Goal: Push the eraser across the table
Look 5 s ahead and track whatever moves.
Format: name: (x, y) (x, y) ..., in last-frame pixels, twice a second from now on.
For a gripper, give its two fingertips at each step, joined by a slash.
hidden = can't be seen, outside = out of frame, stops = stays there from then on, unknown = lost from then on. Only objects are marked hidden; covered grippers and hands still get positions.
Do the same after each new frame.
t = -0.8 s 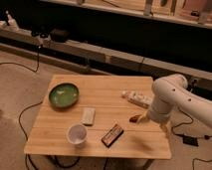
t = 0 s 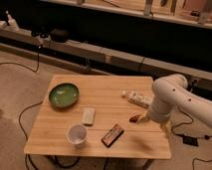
robot's right gripper: (166, 138)/(140, 125) (166, 138)/(140, 125) (166, 138)/(140, 125) (166, 138)/(140, 125) (164, 139)/(139, 126) (153, 142)/(136, 132) (132, 141)/(129, 139) (125, 141)/(124, 140) (124, 148)/(123, 147) (124, 150)/(123, 149) (121, 149)/(120, 148)

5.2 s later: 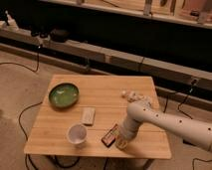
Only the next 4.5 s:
black eraser with orange label: (113, 136) (111, 134) (108, 132) (104, 130) (101, 127) (98, 124) (94, 123) (92, 121) (88, 119) (86, 117)
white rectangular block: (88, 116) (88, 116) (88, 116) (88, 116) (88, 116) (88, 116) (86, 115) (84, 113) (81, 111) (79, 110)
robot's right gripper: (120, 146)/(119, 145) (118, 141)/(117, 140) (115, 138)/(114, 137) (112, 136)/(111, 135) (110, 132)/(109, 131) (105, 129)/(104, 128) (101, 127)/(100, 126) (99, 124)/(98, 124) (96, 122)/(95, 121) (94, 120)/(93, 119)

